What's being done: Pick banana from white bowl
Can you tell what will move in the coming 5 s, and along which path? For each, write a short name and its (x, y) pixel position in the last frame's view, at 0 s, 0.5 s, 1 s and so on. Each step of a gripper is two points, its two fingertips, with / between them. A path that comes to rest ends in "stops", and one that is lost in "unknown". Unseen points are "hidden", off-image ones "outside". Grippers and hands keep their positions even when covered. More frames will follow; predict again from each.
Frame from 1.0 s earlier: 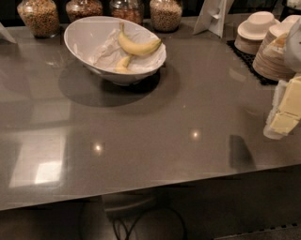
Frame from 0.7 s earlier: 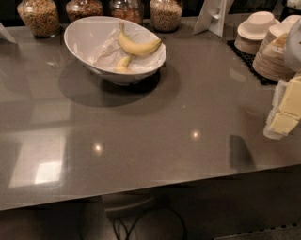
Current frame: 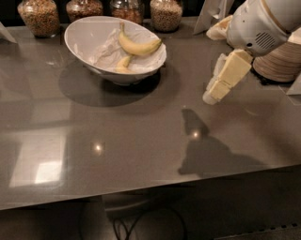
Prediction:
robot gripper: (208, 100)/(208, 34) (195, 92)/(194, 27) (181, 83)/(180, 20) (166, 74)/(164, 12) (147, 65)/(144, 0) (140, 59)/(139, 0) (142, 58)/(141, 0) (143, 49)/(142, 1) (143, 38)/(142, 3) (145, 44)/(145, 11) (144, 50)/(145, 19)

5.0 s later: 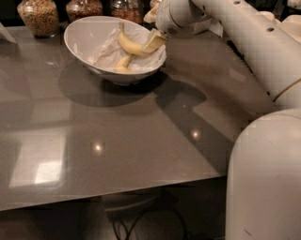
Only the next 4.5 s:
yellow banana: (138, 45) (138, 45) (138, 44) (137, 44) (137, 44) (138, 44) (138, 45) (139, 42) (137, 38) (138, 33)
robot gripper: (144, 50)/(145, 19) (146, 52)/(147, 25) (145, 52)/(147, 30) (143, 54)/(145, 34) (141, 56)/(142, 38) (140, 58)/(141, 41) (140, 57)/(140, 43) (141, 55)/(141, 41) (141, 51)/(140, 37) (143, 48)/(143, 32)

